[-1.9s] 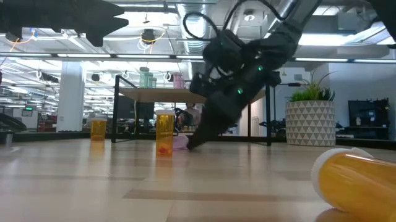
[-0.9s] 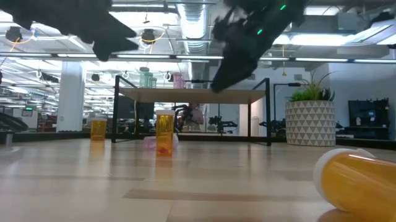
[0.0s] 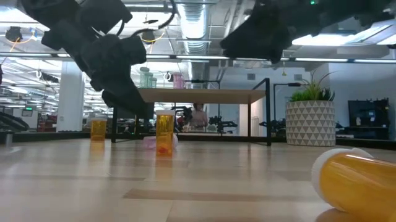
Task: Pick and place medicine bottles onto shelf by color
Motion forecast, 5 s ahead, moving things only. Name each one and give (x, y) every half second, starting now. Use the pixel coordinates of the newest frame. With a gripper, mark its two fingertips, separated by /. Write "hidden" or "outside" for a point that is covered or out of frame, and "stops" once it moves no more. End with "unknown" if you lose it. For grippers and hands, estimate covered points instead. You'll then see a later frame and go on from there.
pink medicine bottle: (161, 142) (161, 142) (161, 142) (161, 142) (162, 142) (164, 105) (143, 24) (138, 3) (139, 1) (140, 2) (144, 9)
robot's left gripper: (145, 115)/(145, 108) (144, 125)/(143, 120) (142, 126)/(141, 123) (150, 126)/(151, 123) (157, 149)/(159, 151) (157, 122)/(158, 122) (152, 19)/(150, 12) (148, 3)/outside (148, 2)/outside (148, 3)/outside (149, 4)/outside
robot's right gripper: (221, 47)/(225, 56) (211, 60)/(216, 67) (209, 58)/(215, 65) (210, 60)/(216, 67) (211, 61)/(216, 67) (212, 54)/(217, 61) outside outside outside outside outside

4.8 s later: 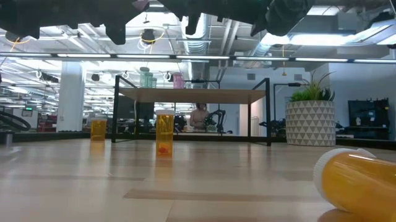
pink medicine bottle: (140, 2) (149, 20) (157, 38) (168, 56) (174, 69) (172, 69) (176, 64) (181, 64) (179, 68) (176, 71) (177, 78)
robot's left gripper: (148, 4)/outside (150, 18)/(147, 9) (125, 39)/(126, 30) (115, 37)/(114, 26) (115, 37)/(114, 26) (114, 39)/(112, 28) stops
robot's right gripper: outside outside (153, 9)/(156, 17) (167, 54)/(173, 58) (162, 63)/(169, 66) (164, 65)/(171, 69) (176, 54)/(182, 59) (176, 54)/(183, 59) (174, 59)/(181, 64) (170, 61)/(177, 65) (168, 70)/(175, 74)

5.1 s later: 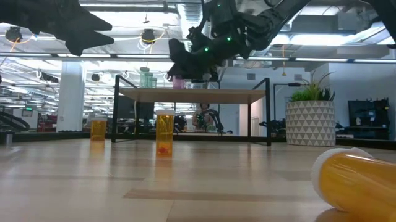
robot's right gripper: (168, 72)/(175, 76) (169, 70)/(176, 73) (168, 64)/(174, 68) (164, 69)/(170, 72) (163, 71)/(171, 74) (162, 63)/(173, 69) (167, 32)/(178, 39) (190, 35)/(201, 45) (180, 51)/(190, 68) (161, 92)/(176, 103) (153, 114)/(168, 122)

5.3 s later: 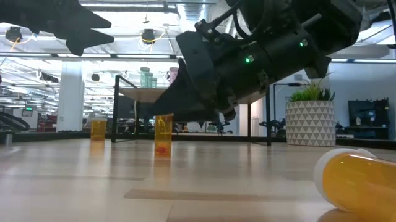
amber bottle with red pills: (163, 132) (176, 90) (189, 48) (201, 64) (204, 78) (205, 86) stops
robot's left gripper: (114, 40)/(111, 27) (114, 40)/(111, 27) (114, 39)/(111, 26) (114, 39)/(111, 26) (114, 40)/(111, 28) (114, 40)/(111, 27) (114, 40)/(111, 27) (114, 38)/(110, 24) (114, 36)/(110, 22) (115, 21)/(107, 2) (128, 15)/outside
robot's right gripper: (152, 113)/(167, 121) (156, 109)/(164, 114) (185, 38)/(191, 43) (198, 50)/(204, 54) (198, 72)/(203, 75) (200, 80)/(206, 82) (199, 81)/(206, 84) (202, 74)/(212, 79) (231, 49)/(241, 61) (378, 17)/(395, 38) (364, 23)/(379, 39)

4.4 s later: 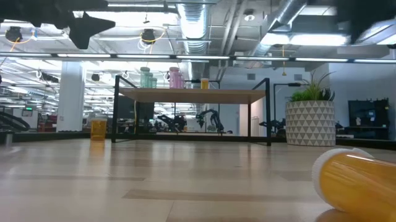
amber bottle with white cap: (365, 187) (365, 187) (365, 187) (365, 187) (364, 186) (363, 186) (360, 186) (356, 186) (344, 183) (236, 92) (178, 46)
robot's left gripper: (115, 24)/(108, 7) (121, 7)/outside (137, 20)/outside (115, 3)/outside outside outside outside outside outside outside outside
robot's right gripper: (335, 27)/(350, 47) (372, 21)/(388, 37) outside/(323, 25) (290, 45)/(329, 95) (292, 69)/(375, 127) (350, 132)/outside outside outside outside (233, 82)/(248, 88) (185, 51)/(196, 50)

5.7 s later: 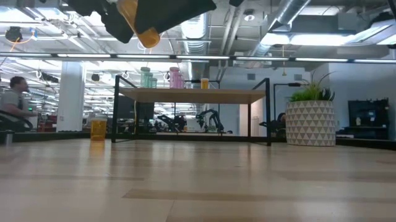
amber bottle with white cap: (137, 20) (132, 22) (131, 22) (134, 28) (149, 31) (168, 35) (187, 38) (193, 48) (201, 63) (204, 72) (205, 72)
robot's left gripper: (144, 21)/outside (138, 16)/outside (135, 13)/(122, 2) (134, 21)/(125, 12) outside (192, 20)/(191, 17) (190, 30)/(190, 27) (190, 41)/(191, 39) (205, 50)/(205, 49) (205, 63)/(205, 62) (205, 64)/(205, 64)
robot's right gripper: (144, 31)/(156, 32) (138, 31)/(151, 33) (137, 30)/(150, 32) (137, 34)/(158, 37) outside (223, 26)/(244, 28) outside outside outside outside/(223, 7) (227, 1)/(224, 16)

